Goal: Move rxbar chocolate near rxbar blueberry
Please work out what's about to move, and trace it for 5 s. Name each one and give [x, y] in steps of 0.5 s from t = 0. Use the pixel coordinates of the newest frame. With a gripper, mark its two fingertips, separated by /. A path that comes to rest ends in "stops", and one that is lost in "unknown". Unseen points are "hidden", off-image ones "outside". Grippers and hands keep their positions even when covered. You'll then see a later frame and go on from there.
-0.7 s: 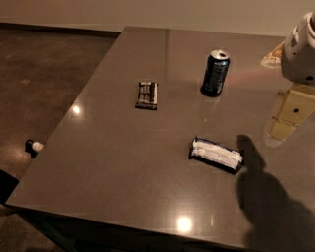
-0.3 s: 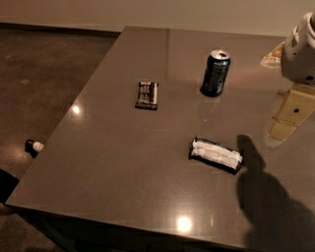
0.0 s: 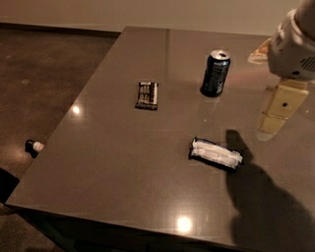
robot gripper: [250, 60]/[263, 138] [217, 57]/[236, 127] [189, 56]/[214, 117] [164, 58]/[196, 110] [142, 62]/[181, 106] [132, 69]/[174, 107] [126, 74]/[169, 109] [131, 83]/[164, 108] [135, 92]/[158, 107] [139, 94]/[155, 105] [139, 94]/[154, 104]

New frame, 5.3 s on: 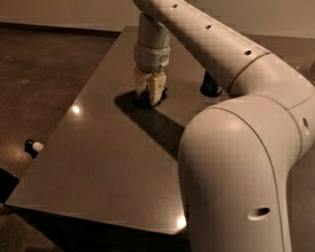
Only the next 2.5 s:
dark brown chocolate RXBAR: [150, 95] [175, 98] [200, 102] [219, 108] [225, 119] [231, 130]
robot gripper: [139, 94]/[154, 104] [164, 95]/[180, 108] [190, 97]/[207, 112] [209, 102]/[227, 119] [215, 113]/[232, 131] [221, 123]/[237, 143]

